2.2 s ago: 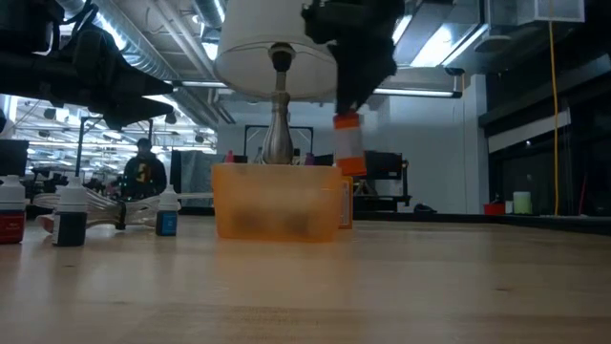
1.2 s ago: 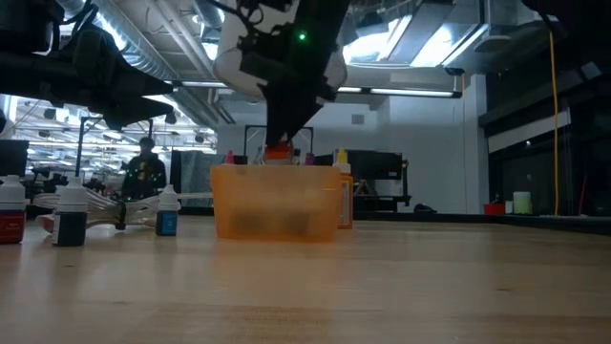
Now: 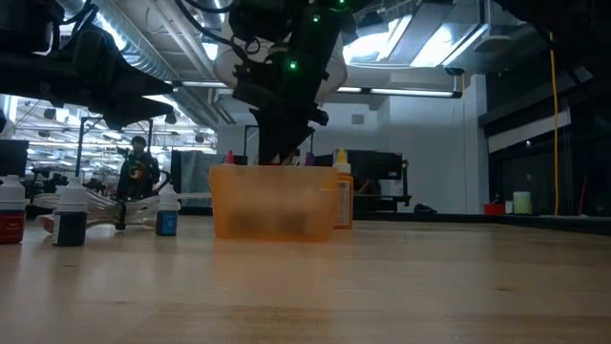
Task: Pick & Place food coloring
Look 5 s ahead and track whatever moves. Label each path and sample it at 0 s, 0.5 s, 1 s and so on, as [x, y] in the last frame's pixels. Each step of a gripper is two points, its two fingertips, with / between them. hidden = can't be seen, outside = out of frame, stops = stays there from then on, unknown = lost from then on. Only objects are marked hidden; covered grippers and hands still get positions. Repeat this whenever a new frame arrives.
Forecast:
robot's right gripper: [264, 163]/[275, 162] [263, 162]/[278, 162] [259, 141]/[274, 142] [282, 101]/[296, 104] [352, 84]/[363, 88] [380, 104]/[382, 107] [370, 131]/[375, 135] [349, 154]/[356, 160] [319, 164]/[326, 171] [303, 167]/[310, 175] [307, 174]/[311, 177]

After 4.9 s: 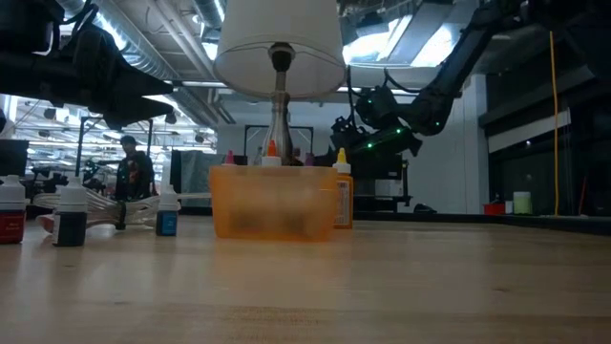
blue food coloring bottle: hidden hidden hidden [399, 178] [429, 173] [392, 94] [352, 96] [322, 115] [307, 161] [300, 183] [294, 188]
robot's right gripper: [307, 173]/[311, 177] [312, 173]/[317, 177] [348, 168]/[352, 171] [388, 157]/[394, 161] [409, 146]/[413, 154] [373, 64]/[378, 76] [333, 52]/[344, 60] [305, 83]/[318, 90] [297, 133]/[311, 137] [290, 157]/[303, 161] [284, 157]/[297, 160]

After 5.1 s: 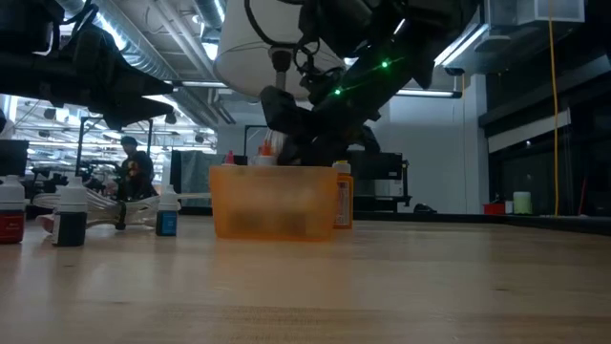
yellow food coloring bottle: [342, 191] [342, 191] [342, 191] [342, 191] [342, 191] [342, 191] [342, 191] [342, 191] [345, 191] [372, 185] [373, 146]
robot's right gripper: [281, 160]/[295, 164] [276, 161]/[296, 166] [275, 132]/[299, 138] [309, 100]/[322, 110] [384, 151]/[382, 156] [381, 161]/[374, 163] [356, 165]/[349, 166] [340, 167]/[334, 168] [340, 169]/[337, 170] [368, 162]/[367, 164] [373, 105]/[373, 113]

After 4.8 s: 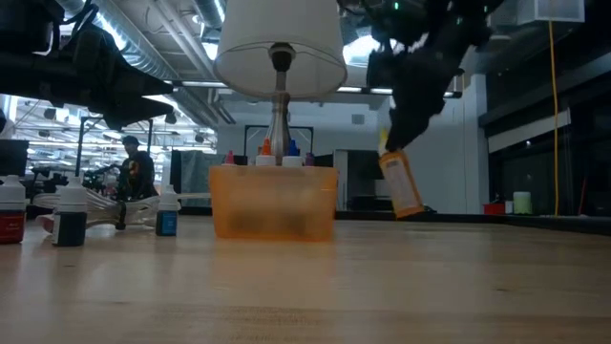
yellow food coloring bottle: [398, 176] [336, 100] [318, 136] [318, 166] [320, 183] [318, 189] stops
robot's right gripper: [388, 148]/[387, 153] [333, 71]/[337, 81] [311, 109]/[317, 114] [316, 143]/[324, 146] [314, 156]/[321, 159] [310, 164]/[318, 167] [305, 149]/[317, 155] [335, 106]/[338, 117] [362, 125]/[361, 133] [360, 121]/[360, 127] [334, 144]/[336, 150]

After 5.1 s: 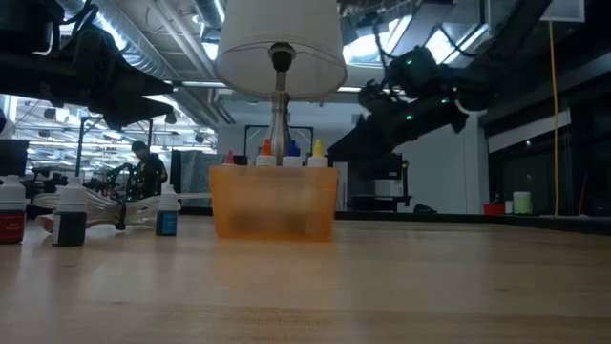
purple food coloring bottle: [309, 190] [308, 188] [307, 187] [341, 189] [388, 180] [417, 144] [381, 53] [319, 56] [289, 111] [264, 159] [261, 173]
robot's right gripper: [327, 149]/[330, 155] [305, 163]/[309, 168] [304, 168]/[307, 172] [331, 167]/[334, 169] [377, 167]/[380, 169] [408, 126]/[409, 133] [367, 7]/[367, 21] [310, 25]/[318, 33] [267, 96]/[278, 99] [256, 125]/[267, 127] [254, 139]/[265, 141]

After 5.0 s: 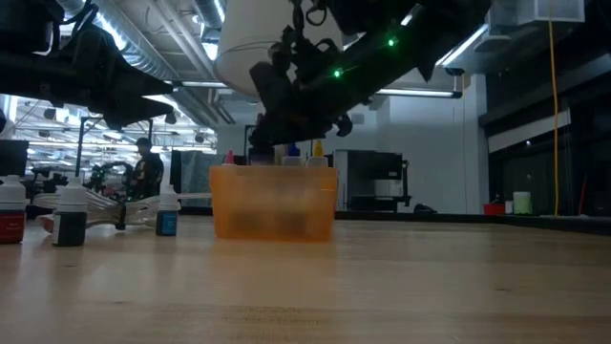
purple food coloring bottle: [262, 173] [259, 180] [258, 188] stops
robot's right gripper: [253, 137]/[264, 139] [249, 145]/[262, 147] [241, 137]/[258, 142] [249, 94]/[266, 101] outside/[300, 14] [381, 39]/[391, 56] [432, 107]/[448, 115] [452, 131]/[473, 138] [465, 147]/[487, 153] [471, 125]/[493, 136] [472, 120]/[494, 131]

